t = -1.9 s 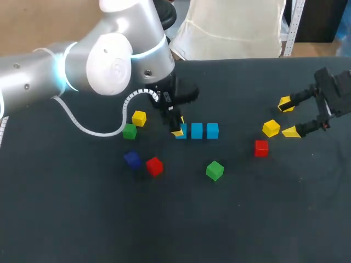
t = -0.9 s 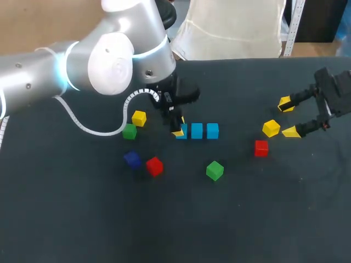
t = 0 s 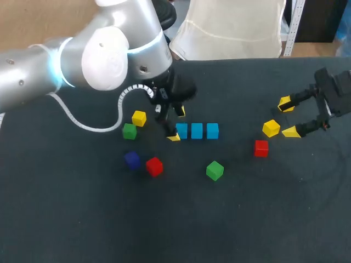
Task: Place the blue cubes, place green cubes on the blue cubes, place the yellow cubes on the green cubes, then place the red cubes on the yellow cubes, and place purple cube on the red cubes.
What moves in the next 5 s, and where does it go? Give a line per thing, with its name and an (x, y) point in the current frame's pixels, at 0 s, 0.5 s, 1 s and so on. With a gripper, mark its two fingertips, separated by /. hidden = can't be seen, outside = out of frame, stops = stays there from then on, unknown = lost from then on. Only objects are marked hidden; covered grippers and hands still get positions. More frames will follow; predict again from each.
green cube: (129, 131) (129, 131) (129, 131) (129, 131) (129, 131) (129, 131) (130, 131) (130, 131) (133, 129) (151, 124) (168, 122)
robot's left gripper: (182, 116)/(177, 138) (173, 111)/(160, 134) (164, 120)/(146, 143) (141, 119)/(125, 144) (125, 114)/(113, 140) (127, 116)/(117, 141) (129, 118)/(118, 142) (130, 124)/(125, 135) (132, 124)/(129, 132) (150, 118)/(147, 127) (168, 115)/(165, 124)

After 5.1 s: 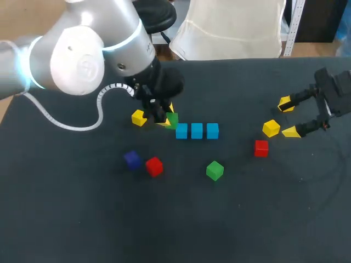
green cube: (172, 121) (181, 120) (187, 120) (189, 121) stops
robot's left gripper: (170, 114)/(168, 123) (180, 114)/(178, 122) (185, 114)/(184, 122) (187, 116)/(186, 124) (188, 116)/(187, 124) (187, 117)/(186, 125) (187, 118)/(186, 125) (188, 117)/(186, 126) (190, 107)/(184, 130) (169, 103)/(161, 127) (148, 109)/(142, 134)

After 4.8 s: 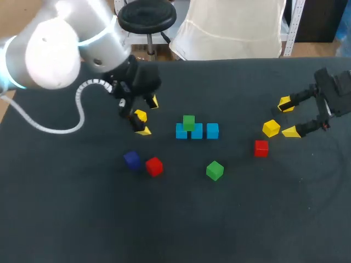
green cube: (215, 171) (215, 171) (215, 171) (215, 171) (215, 171) (215, 171) (215, 171) (215, 171) (215, 171) (215, 171) (216, 162)
robot's left gripper: (155, 108)/(148, 132) (142, 110)/(135, 136) (139, 112)/(133, 139) stops
robot's right gripper: (284, 133)/(280, 109) (284, 133)/(280, 109) (284, 133)/(280, 109) (284, 133)/(280, 109) (276, 142)/(263, 113) (263, 158)/(239, 133) (241, 170)/(212, 151) (234, 173)/(206, 154) (232, 178)/(206, 158) (225, 175)/(210, 163) (219, 167)/(211, 160)

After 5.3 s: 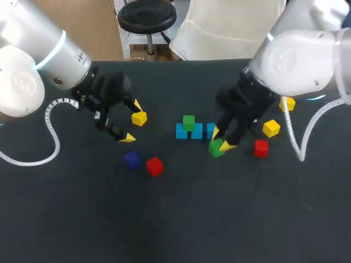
green cube: (217, 148) (214, 137) (211, 127) (208, 122) stops
robot's right gripper: (221, 149)/(216, 140) (217, 127)/(216, 118) (214, 127)/(213, 117) (210, 123)/(210, 114) (209, 124)/(209, 115) stops

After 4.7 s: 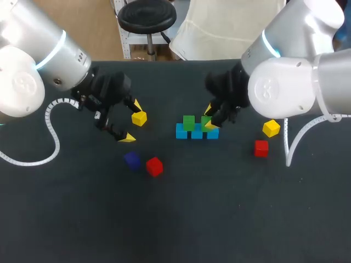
yellow cube: (271, 128) (271, 128) (271, 128) (271, 128) (271, 128) (271, 128) (271, 128) (271, 128) (269, 125) (259, 104) (233, 99)
robot's right gripper: (208, 126)/(208, 116) (207, 125)/(207, 115) (208, 129)/(207, 107) (228, 120)/(226, 95) (267, 123)/(258, 96) (287, 131)/(271, 105) (287, 136)/(269, 112) (282, 135)/(268, 118) (275, 127)/(269, 119) (266, 104)/(265, 96) (235, 100)/(235, 91)

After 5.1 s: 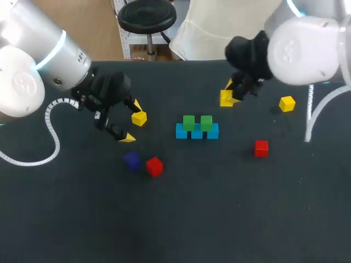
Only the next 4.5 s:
yellow cube: (227, 98) (215, 105) (204, 113) (198, 116) stops
robot's right gripper: (230, 100)/(230, 91) (210, 107)/(211, 98) (203, 116)/(204, 107) (201, 118)/(201, 110) (201, 118)/(202, 109) (201, 118)/(202, 109) (201, 118)/(202, 109) (201, 118)/(202, 109) (201, 120)/(202, 107) (216, 115)/(216, 90)

